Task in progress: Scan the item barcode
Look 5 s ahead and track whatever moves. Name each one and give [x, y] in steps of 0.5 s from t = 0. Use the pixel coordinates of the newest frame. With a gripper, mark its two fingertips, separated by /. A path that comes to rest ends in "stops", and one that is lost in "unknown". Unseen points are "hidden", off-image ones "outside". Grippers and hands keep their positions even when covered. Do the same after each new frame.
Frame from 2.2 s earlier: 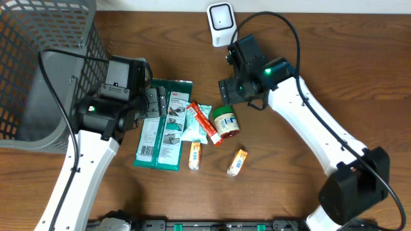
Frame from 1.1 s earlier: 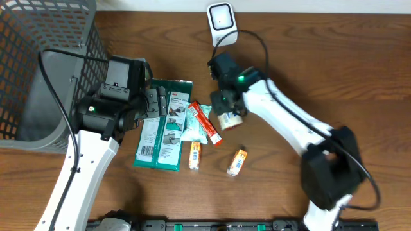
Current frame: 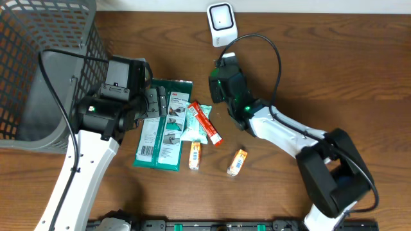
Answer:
white jar with green lid: [222, 78] [219, 86] [223, 100] [225, 102] [225, 102] [225, 102] [225, 102] [226, 102] [227, 102] [229, 104] [231, 108]
robot's right gripper: [212, 76]/[228, 73] [208, 82]/[223, 77] [211, 92]/[233, 83] [221, 87]/[248, 78] [231, 91]/[265, 84] [223, 101]/[254, 97] [212, 102]/[241, 97] [213, 101]/[241, 95] [218, 102]/[237, 98] [220, 101]/[237, 97] [221, 109]/[244, 104]

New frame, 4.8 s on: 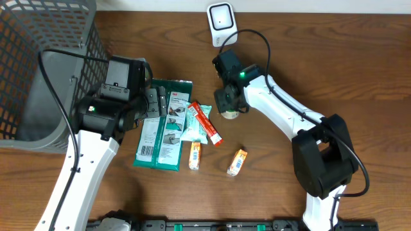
white jar with green lid: [230, 106] [232, 108] [232, 108] [232, 109] [232, 109] [233, 110] [235, 106] [237, 68] [229, 9] [230, 3] [235, 8]
robot's right gripper: [221, 104]/[238, 101] [222, 104]/[245, 99] [222, 108]/[244, 102] [223, 108]/[243, 104] [223, 110]/[243, 105] [224, 111]/[242, 106] [226, 111]/[243, 106] [229, 71]/[251, 66] [217, 8]/[240, 1] outside [228, 8]/[244, 10]

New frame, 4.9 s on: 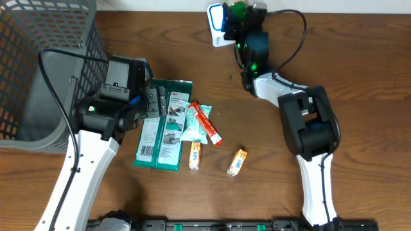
white jar with green lid: [236, 8] [234, 10] [228, 16] [256, 34] [325, 72] [362, 104] [367, 117] [366, 120] stops
robot's right gripper: [227, 5]/[243, 7] [226, 9]/[241, 10] [219, 11]/[235, 9] [234, 24]/[253, 22] [332, 67]/[352, 75] [368, 97]/[384, 109] [362, 107]/[378, 121] [356, 106]/[380, 127] [357, 83]/[379, 107] [300, 82]/[325, 99] [237, 106]/[263, 113]

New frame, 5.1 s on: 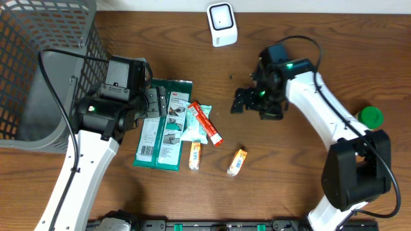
orange tissue pack: [237, 162] [237, 162] [237, 162] [237, 162] [237, 161] [237, 161] [244, 149] [262, 129] [261, 128] [262, 128] [245, 127]
robot's right gripper: [232, 111]/[260, 117] [222, 130]/[251, 134] [223, 155]/[246, 160] [226, 157]/[240, 160] [233, 157]/[241, 158] [236, 155]/[242, 156] [243, 144]/[247, 144] [263, 121]/[269, 123] [260, 118]/[273, 122] [251, 116]/[270, 121] [232, 106]/[248, 112]

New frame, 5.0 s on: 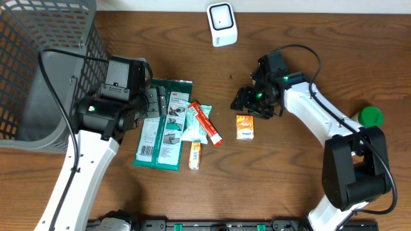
orange tissue pack: [245, 127] [245, 127] [245, 127] [244, 127] [243, 128] [245, 127] [255, 120] [269, 89] [290, 44] hidden hidden
robot's right gripper: [232, 106]/[248, 112] [246, 111]/[256, 114] [250, 118]/[258, 120] [246, 126]/[252, 127] [246, 127]/[246, 127] [250, 126]/[250, 126] [260, 119]/[260, 119] [274, 90]/[274, 90] [295, 28]/[295, 28] [241, 10]/[241, 10] [231, 4]/[231, 4]

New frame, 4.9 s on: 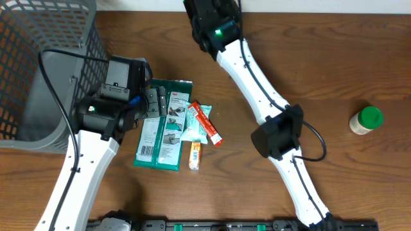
orange tissue pack: hidden [227, 14] [228, 15] [231, 24] [256, 27] [317, 53] [328, 83] [342, 90] [340, 94] stops
robot's right gripper: [232, 3]/[232, 3] [228, 12]/[228, 12] [230, 15]/[230, 15] [232, 18]/[232, 18] [264, 17]/[264, 17] [321, 49]/[321, 49] [333, 83]/[333, 83] [328, 87]/[358, 91] [328, 88]/[359, 92] [303, 72]/[327, 84] [255, 72]/[274, 78]

